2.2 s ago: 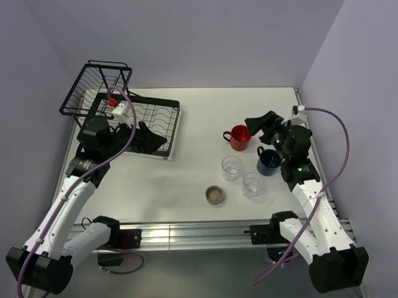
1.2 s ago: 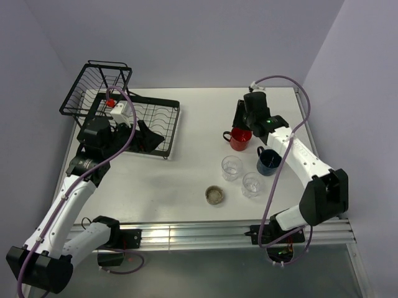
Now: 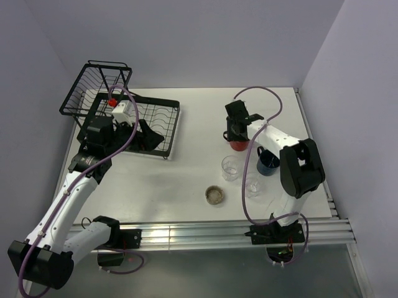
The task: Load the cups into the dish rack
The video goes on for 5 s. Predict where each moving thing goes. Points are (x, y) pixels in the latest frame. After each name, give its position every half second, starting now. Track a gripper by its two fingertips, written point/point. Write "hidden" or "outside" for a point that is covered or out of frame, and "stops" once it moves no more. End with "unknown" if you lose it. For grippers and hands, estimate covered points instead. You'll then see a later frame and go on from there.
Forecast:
red mug: (239, 138) (239, 133) (233, 120) (209, 103) (197, 102) (197, 99) (198, 100) (199, 102) (194, 97) (181, 89) (167, 99)
robot's left gripper: (147, 135)/(163, 137) (147, 135)/(163, 137) (148, 116)/(164, 116) (167, 98)/(178, 99) (182, 96)/(188, 104) (187, 98)/(193, 108) (189, 98)/(194, 107) (190, 102)/(196, 109) (185, 103)/(195, 106) (165, 85)/(183, 83) (155, 97)/(174, 96)
robot's right gripper: (232, 140)/(237, 140) (233, 139)/(233, 139) (227, 114)/(228, 114) (206, 96)/(206, 96) (202, 94)/(202, 94) (203, 93)/(203, 93) (204, 92)/(204, 92) (204, 94)/(204, 96) (208, 96)/(210, 100) (219, 101)/(224, 105) (222, 107)/(228, 110)

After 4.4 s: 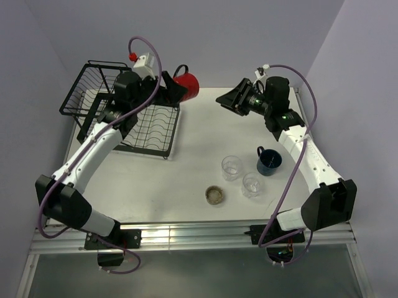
red mug: (184, 87) (170, 97) (156, 108) (149, 116) (148, 117) (149, 118) (149, 119) (149, 119) (149, 119) (148, 117) (144, 114)
robot's left gripper: (170, 90)/(186, 89) (157, 91)/(176, 89) (147, 105)/(165, 104) (141, 115)/(159, 113) (140, 116)/(158, 113) (140, 115)/(157, 111) (138, 118)/(157, 114) (139, 112)/(158, 108) (154, 116)/(163, 116) (158, 127)/(164, 127) (149, 120)/(155, 120)
robot's right gripper: (217, 99)/(222, 103) (222, 106)/(228, 109) (222, 108)/(228, 111) (221, 110)/(227, 113) (220, 113)/(226, 116) (219, 114)/(226, 117) (218, 114)/(225, 118) (218, 114)/(226, 118) (220, 116)/(226, 119) stops

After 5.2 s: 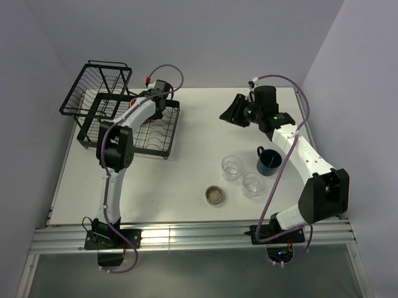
red mug: (141, 111) (132, 109) (129, 109) (128, 108) (128, 108) (128, 108) (128, 108) (128, 108) (128, 108) hidden (128, 108)
clear glass tumbler: (231, 168) (231, 168) (231, 168) (231, 168) (231, 168) (231, 168) (231, 168) (231, 168) (232, 169) (227, 142) (203, 120)
robot's left gripper: (145, 119)/(152, 118) (137, 116)/(145, 116) (131, 117)/(141, 116) (133, 118)/(145, 117) (150, 110)/(163, 109) (168, 110)/(186, 107) (165, 115)/(184, 113) (164, 116)/(182, 114) (163, 119)/(182, 116) (157, 113)/(177, 108) (173, 105)/(184, 104)
robot's right gripper: (220, 117)/(226, 119) (220, 118)/(225, 120) (220, 118)/(225, 120) (220, 118)/(225, 120) (226, 118)/(232, 120) (220, 147)/(227, 147) (214, 163)/(222, 163) (218, 164)/(226, 165) (222, 168)/(224, 168) (222, 147)/(222, 147) (198, 110)/(198, 110)

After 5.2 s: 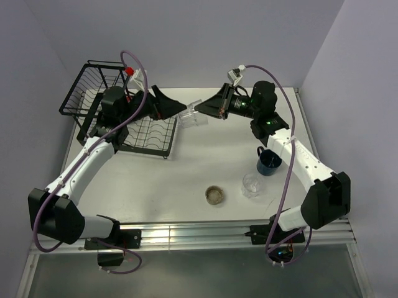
clear glass tumbler: (193, 115) (195, 112) (197, 111) (198, 110) (194, 107) (179, 93) (161, 101) (149, 106) stops
robot's left gripper: (176, 106)/(186, 106) (187, 112)/(194, 116) (189, 114)/(196, 118) (191, 113)/(195, 115) (186, 111)/(194, 111) (165, 94)/(180, 91) (148, 106)/(163, 104) (141, 108)/(156, 107) stops
robot's right gripper: (195, 107)/(195, 107) (199, 102)/(199, 102) (202, 103)/(202, 103) (202, 103)/(202, 103) (206, 102)/(207, 105) (227, 108)/(232, 111) (228, 117)/(233, 120) (226, 120)/(231, 123) (223, 123)/(228, 126) stops

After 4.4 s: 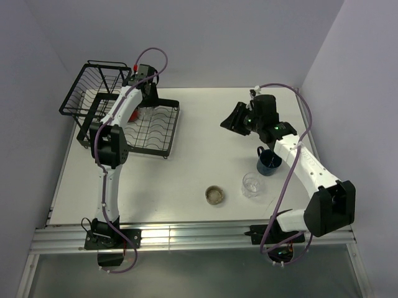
dark blue mug: (269, 161) (269, 161) (269, 161) (269, 161) (269, 161) (269, 161) (269, 161) (269, 161) (269, 158) (243, 120) (216, 111)
robot's left gripper: (139, 109)/(153, 107) (139, 109)/(154, 107) (140, 110)/(156, 108) (136, 102)/(154, 100) (146, 98)/(165, 96) (156, 104)/(176, 102) (158, 106)/(177, 104) (158, 108)/(178, 107) (160, 110)/(179, 109) (169, 110)/(185, 108) (187, 103)/(193, 109)
robot's right gripper: (221, 124)/(227, 127) (221, 125)/(226, 128) (221, 125)/(227, 127) (226, 125)/(232, 127) (243, 126)/(252, 130) (256, 145)/(263, 148) (260, 155)/(266, 158) (259, 155)/(266, 158) (262, 153)/(262, 153) (238, 109)/(238, 109) (215, 103)/(215, 103)

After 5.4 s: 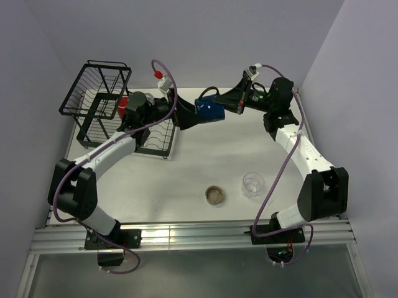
dark blue mug: (210, 107) (208, 109) (208, 111) (206, 113) (206, 115) (206, 116) (207, 117) (207, 119) (206, 119) (207, 116) (198, 110)
robot's left gripper: (199, 109)/(205, 119) (204, 109)/(210, 120) (202, 110)/(209, 121) (200, 110)/(206, 121) (199, 112)/(204, 123) (191, 106)/(199, 119) (195, 107)/(201, 120) (200, 113)/(206, 126) (201, 115)/(206, 125) (197, 111)/(206, 119) (188, 107)/(201, 113)
robot's right gripper: (213, 101)/(213, 101) (213, 103)/(213, 103) (212, 105)/(212, 105) (212, 106)/(212, 107) (212, 108)/(212, 109) (211, 110)/(211, 110) (211, 110)/(211, 110) (210, 112)/(210, 112) (210, 111)/(209, 112) (209, 105)/(208, 108) (211, 102)/(211, 105)

